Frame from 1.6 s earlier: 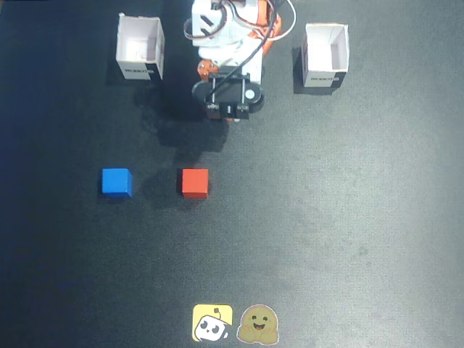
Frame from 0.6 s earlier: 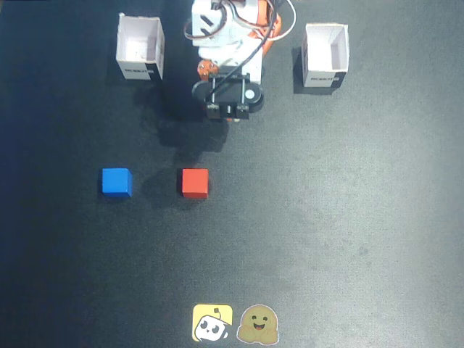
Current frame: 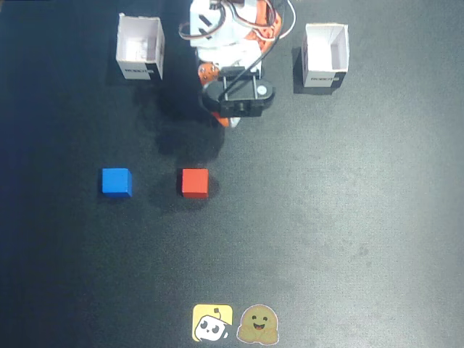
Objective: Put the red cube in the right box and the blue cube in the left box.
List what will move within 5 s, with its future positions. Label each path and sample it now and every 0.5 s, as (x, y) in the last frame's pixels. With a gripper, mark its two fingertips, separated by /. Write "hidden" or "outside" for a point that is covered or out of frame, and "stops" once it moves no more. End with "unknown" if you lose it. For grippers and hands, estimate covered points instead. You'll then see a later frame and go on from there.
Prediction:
red cube: (195, 183) (195, 183) (195, 183) (195, 183) (194, 182) (192, 181) (180, 165) (166, 143) hidden (130, 57) (135, 53)
gripper: (229, 126)/(229, 126) (214, 156)/(214, 156) (210, 179)/(191, 181) (209, 191)/(184, 194) (210, 189)/(182, 192) (207, 191)/(182, 194) (200, 183)/(180, 185) (173, 143)/(151, 139) (152, 116)/(132, 107) (137, 79)/(121, 66) (129, 58)/(118, 42)

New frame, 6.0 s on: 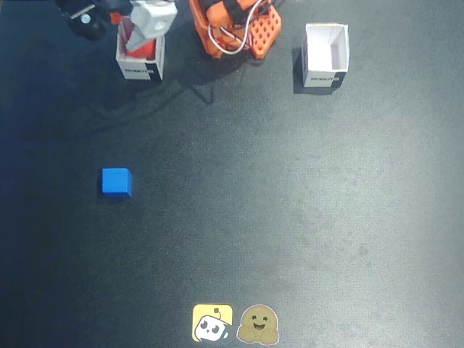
gripper: (128, 49)/(117, 26) (136, 65)/(136, 65) (181, 100)/(181, 100) (205, 111)/(205, 111) (209, 118)/(209, 118) (168, 147)/(167, 147) (134, 171)/(120, 169) (120, 185)/(88, 180) (123, 190)/(91, 186) (128, 193)/(96, 190) (131, 195)/(99, 192)

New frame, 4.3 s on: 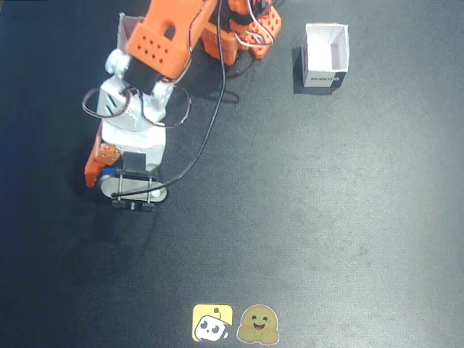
blue cube: (117, 182) (117, 182) (117, 182) (118, 180) (122, 163) hidden (235, 124) (269, 111) (313, 82) (333, 57) (334, 45)
gripper: (127, 193)/(94, 189) (130, 195)/(97, 191) (135, 194)/(105, 191) (131, 194)/(109, 192) (136, 177)/(114, 174) (146, 148)/(123, 142) (222, 129)/(199, 130) (285, 116)/(265, 126) (322, 80)/(305, 94) (339, 52)/(327, 70) (344, 36)/(335, 54)

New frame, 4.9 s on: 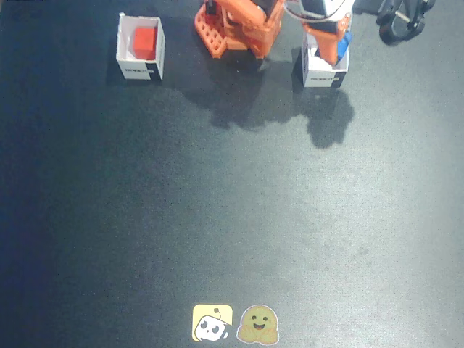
blue cube: (334, 46) (335, 41) (336, 36) (323, 53) (323, 52) hidden (323, 52) stops
gripper: (342, 41)/(333, 59) (339, 30)/(332, 48) (342, 31)/(334, 49) (341, 30)/(331, 55) (340, 34)/(340, 34) (342, 73)/(342, 73) (288, 131)/(288, 131) (254, 127)/(254, 127) (248, 123)/(248, 123) (241, 120)/(241, 120) (241, 120)/(241, 120)

